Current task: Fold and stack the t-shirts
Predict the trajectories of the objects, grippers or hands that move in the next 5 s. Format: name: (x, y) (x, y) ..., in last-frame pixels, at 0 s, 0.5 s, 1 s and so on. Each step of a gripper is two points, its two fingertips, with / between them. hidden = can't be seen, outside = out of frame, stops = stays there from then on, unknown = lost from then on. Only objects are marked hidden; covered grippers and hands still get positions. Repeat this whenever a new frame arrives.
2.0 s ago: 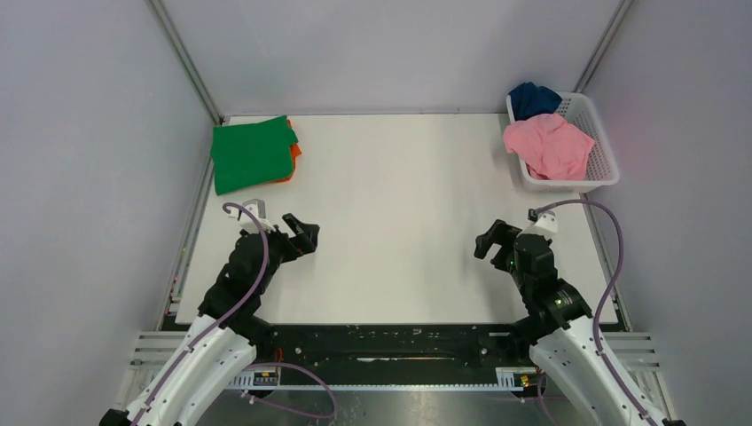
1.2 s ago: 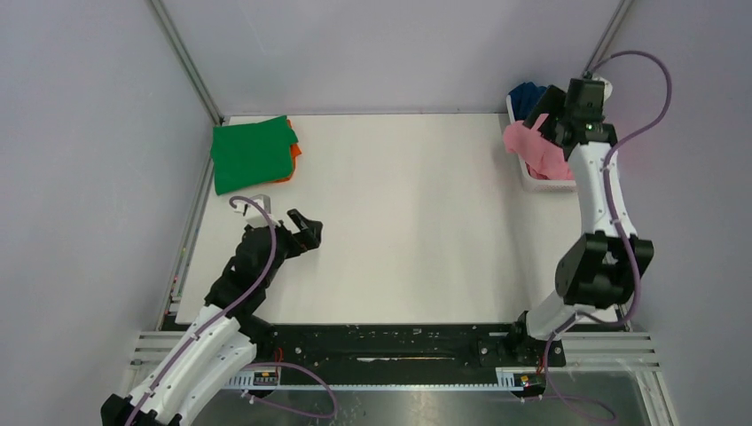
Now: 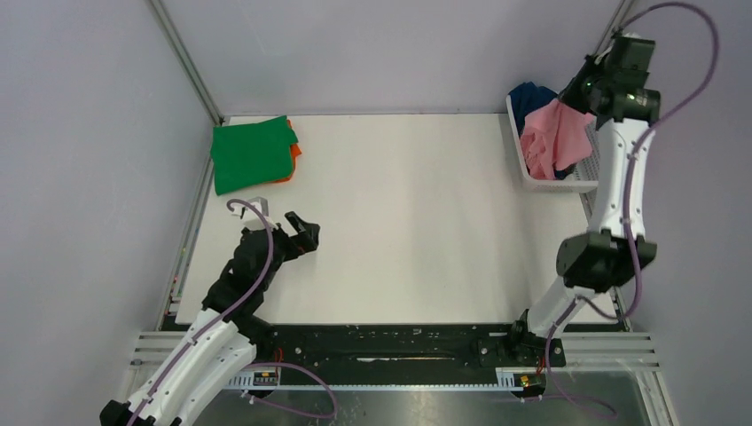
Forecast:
pink t-shirt: (555, 138) (446, 164) (404, 227) (399, 242) (403, 241) (405, 238) (401, 213) (395, 176) (369, 205) (358, 220) (358, 228)
robot's left gripper: (287, 235)/(316, 225) (284, 236)/(311, 226) (279, 244)/(305, 229) (306, 251)/(333, 239) (338, 244)/(358, 236) (356, 235)/(356, 235) (342, 136)/(342, 136) (318, 118)/(318, 118) (260, 241)/(287, 221) (293, 207)/(319, 190) (333, 236)/(358, 223)
robot's right gripper: (563, 94)/(563, 94) (480, 66)/(480, 66) (424, 216)/(434, 214) (448, 232)/(480, 231) (456, 264)/(487, 268) (442, 248)/(458, 252) (460, 155)/(460, 155) (464, 160)/(473, 159) (450, 257)/(482, 256) (449, 232)/(483, 234) (418, 226)/(448, 226)

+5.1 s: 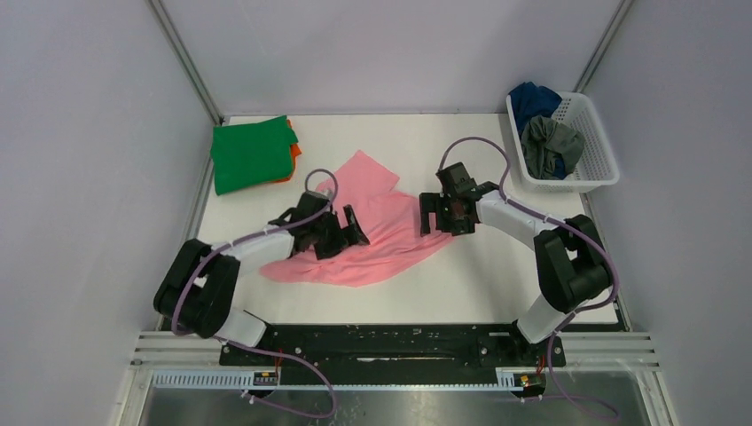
pink t-shirt: (358, 231) (364, 252) (369, 268) stops
robot's left gripper: (344, 255)/(369, 244) (345, 272)/(374, 268) (297, 219)/(323, 203) (318, 210)/(341, 198) (334, 213)/(334, 213) (326, 220)/(326, 220) (323, 221)/(323, 221) (322, 216)/(322, 216) (321, 210)/(321, 210) (319, 206)/(319, 206) (314, 198)/(314, 198)
robot's right gripper: (421, 233)/(451, 232) (430, 232)/(461, 232) (449, 209)/(479, 216) (451, 211)/(481, 217) (456, 207)/(487, 212) (451, 192)/(471, 195) (452, 205)/(472, 206) (454, 202)/(470, 191) (458, 203)/(468, 185) (454, 201)/(455, 187) (450, 198)/(448, 190)

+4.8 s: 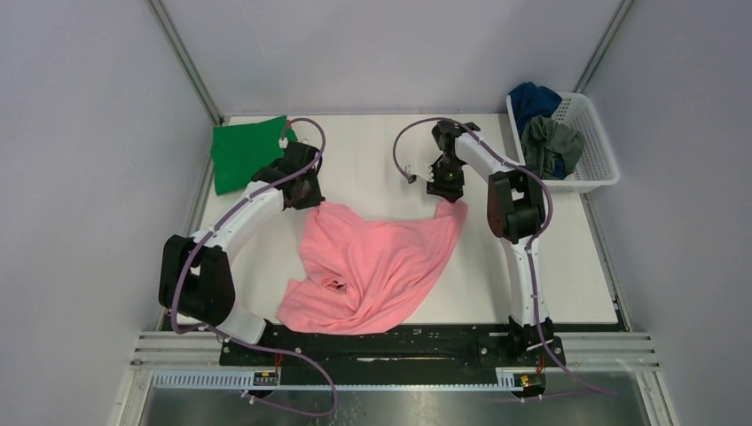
pink t-shirt: (368, 267) (365, 262) (368, 251) (319, 193) (345, 265) (375, 249) (383, 242) (378, 244) (378, 244) (380, 239) (389, 219)
robot's left gripper: (316, 203)/(316, 203) (310, 186)/(310, 186) (293, 168)/(293, 168) (209, 140)/(209, 140) (127, 180)/(127, 180) (272, 77)/(272, 77) (315, 130)/(343, 124) (301, 161)/(332, 150) (319, 226)/(348, 215) (345, 210)/(370, 198) (359, 189)/(384, 176)
robot's right gripper: (451, 201)/(450, 189) (450, 200)/(450, 200) (468, 167)/(468, 167) (540, 140)/(540, 140) (613, 195)/(613, 195) (536, 132)/(536, 132) (466, 153)/(493, 135) (461, 161)/(495, 159) (436, 225)/(462, 233) (431, 206)/(456, 217) (443, 181)/(465, 197)

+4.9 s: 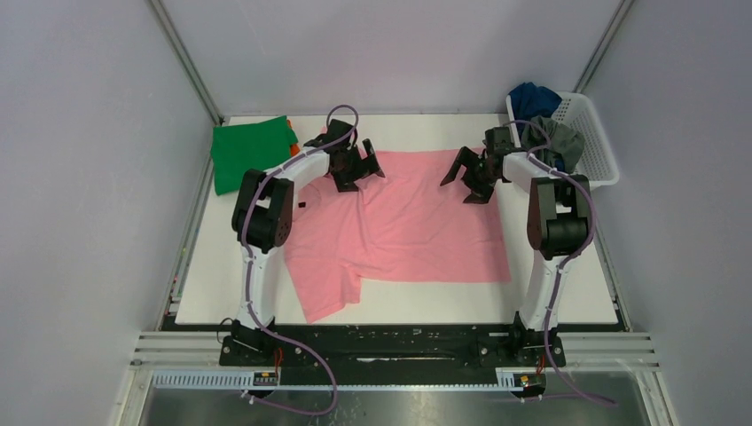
robot's left gripper: (359, 188)/(384, 175) (323, 177)/(352, 165) (296, 276)/(323, 262) (306, 315)/(323, 306) (322, 310)/(322, 310) (316, 314)/(316, 314) (315, 314)/(315, 314) (314, 324)/(314, 324) (342, 284)/(342, 284) (322, 227)/(322, 227) (307, 202)/(307, 202)
robot's right gripper: (441, 182)/(464, 198) (481, 179)/(511, 195) (499, 228)/(528, 245) (496, 234)/(525, 251) (497, 238)/(527, 256) (495, 268)/(517, 287) (496, 268)/(497, 269) (500, 282)/(500, 282) (498, 279)/(498, 279) (496, 247)/(496, 247) (499, 230)/(499, 230)

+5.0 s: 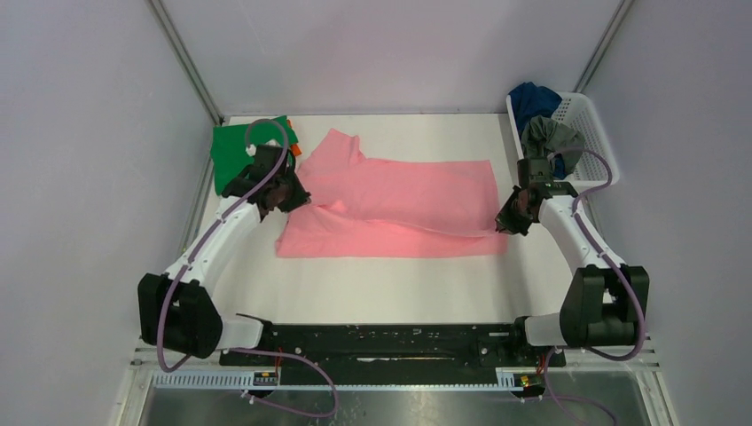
pink t-shirt: (388, 205) (388, 205) (389, 208) (393, 225) (400, 246) stops
robot's left gripper: (307, 200)/(307, 200) (295, 175)/(320, 157) (329, 226)/(352, 208) (338, 246)/(360, 229) (338, 277)/(362, 262) (326, 277)/(353, 262) (315, 200)/(342, 184) (326, 150)/(352, 141) (334, 166)/(358, 156) (339, 173)/(353, 170) (344, 172)/(344, 172)
robot's right gripper: (499, 229)/(500, 229) (492, 196)/(518, 216) (447, 215)/(474, 229) (455, 242)/(482, 256) (471, 262)/(499, 280) (474, 276)/(501, 297) (484, 250)/(512, 268) (485, 244)/(514, 258) (487, 243)/(517, 257) (488, 244)/(518, 258) (496, 243)/(527, 260)

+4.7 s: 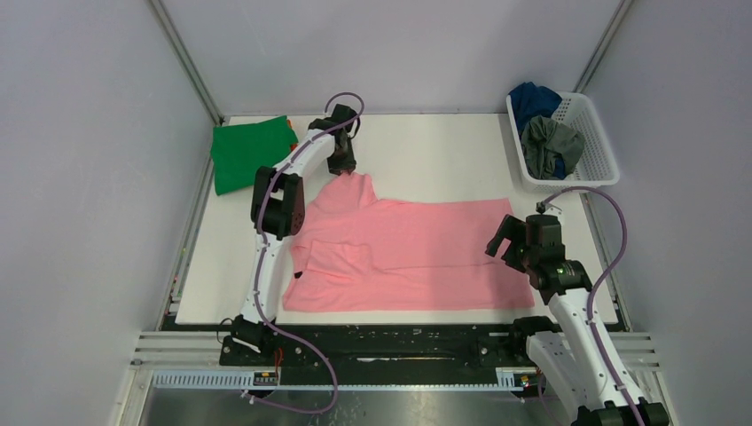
pink t-shirt: (401, 249) (401, 250) (401, 251) (401, 252) (401, 252) (401, 252) (401, 252) (401, 252) (402, 253) (405, 258) (407, 265)
robot's left gripper: (341, 174)/(347, 172) (343, 174)/(343, 174) (351, 167)/(351, 167) (353, 182)/(353, 182) (355, 182)/(355, 182) (351, 182)/(351, 182) (348, 181)/(348, 181) (347, 183)/(347, 183) (347, 184)/(347, 184) (344, 200)/(344, 200) (340, 232)/(340, 232)
robot's right gripper: (489, 244)/(520, 259) (498, 205)/(528, 220) (491, 180)/(516, 187) (486, 194)/(510, 196) (473, 201)/(487, 185) (486, 200)/(491, 188) (491, 200)/(495, 191) (493, 210)/(494, 207) (494, 207)/(494, 207) (488, 205)/(488, 205) (497, 232)/(498, 232)

